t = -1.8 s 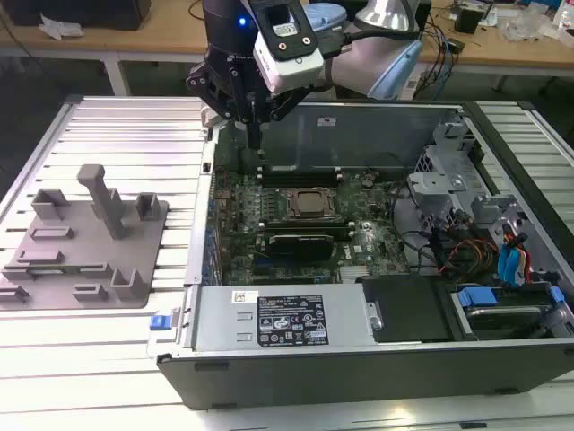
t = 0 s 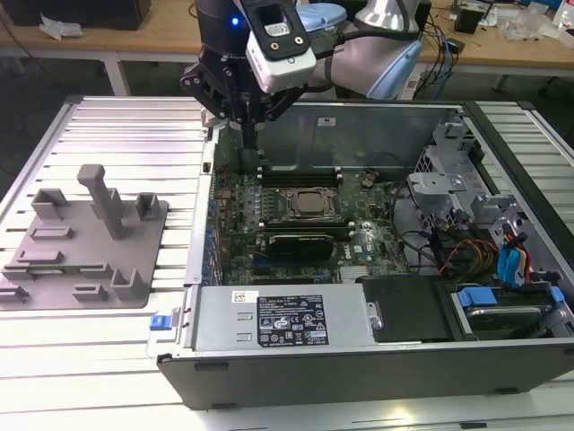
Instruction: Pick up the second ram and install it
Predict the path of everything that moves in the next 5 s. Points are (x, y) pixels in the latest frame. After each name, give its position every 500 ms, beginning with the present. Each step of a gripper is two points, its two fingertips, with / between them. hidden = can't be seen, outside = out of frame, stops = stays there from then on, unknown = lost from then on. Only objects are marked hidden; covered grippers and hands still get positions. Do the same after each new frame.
gripper: (248, 158)/(248, 158) (242, 158)/(242, 158) (237, 158)/(237, 158) (232, 158)/(232, 158) (227, 159)/(227, 159) (221, 159)/(221, 159) (216, 159)/(216, 159) (211, 159)/(211, 159) (200, 159)/(200, 159) (192, 159)/(192, 159) (182, 159)/(182, 159)

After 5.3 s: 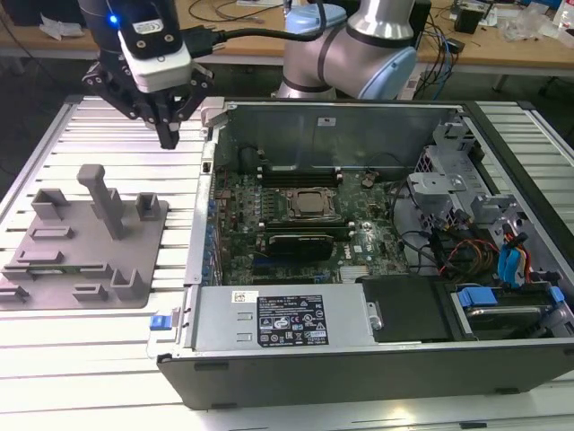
gripper: (172, 159)/(172, 159) (158, 159)/(158, 159) (143, 159)/(143, 159) (132, 159)/(132, 159) (119, 160)/(119, 160) (104, 160)/(104, 160) (87, 161)/(87, 161) (69, 161)/(69, 161) (59, 162)/(59, 162) (48, 166)/(48, 166) (42, 173)/(42, 173)

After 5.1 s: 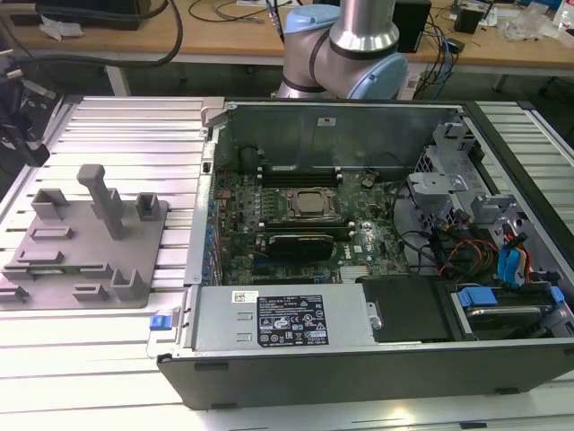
gripper: (40, 176)/(40, 176) (35, 183)/(35, 183) (29, 192)/(29, 192) (25, 200)/(25, 200) (25, 203)/(25, 203) stops

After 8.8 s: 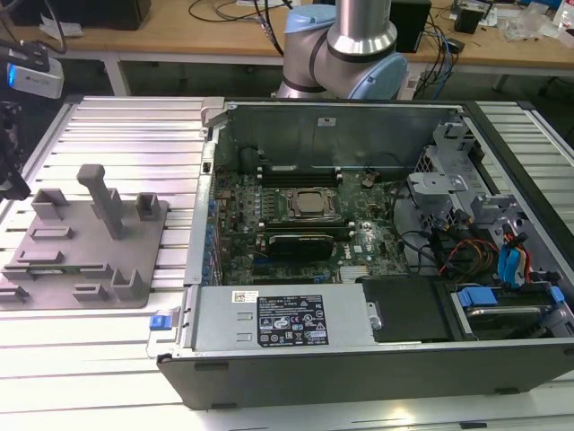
gripper: (19, 211)/(19, 211) (21, 214)/(21, 214) (22, 220)/(22, 220) (23, 225)/(23, 225) (24, 228)/(24, 228) (26, 231)/(26, 231) (27, 234)/(27, 234) (29, 238)/(29, 238) (31, 241)/(31, 241) (32, 245)/(32, 245) (33, 248)/(33, 248)

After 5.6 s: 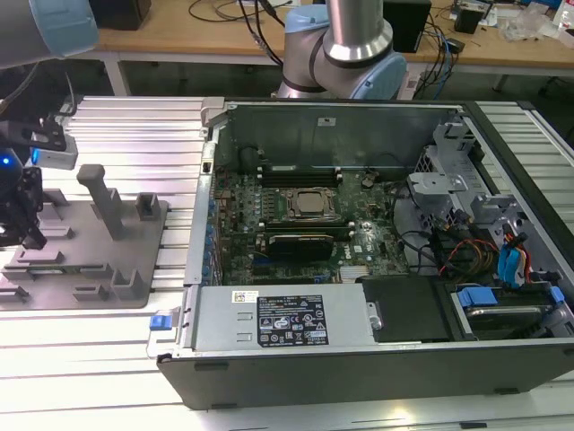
gripper: (34, 257)/(34, 257) (35, 266)/(35, 266) (36, 270)/(36, 270) (37, 274)/(37, 274) (37, 275)/(37, 275) (39, 270)/(35, 279) (41, 271)/(36, 282) (43, 274)/(38, 285) stops

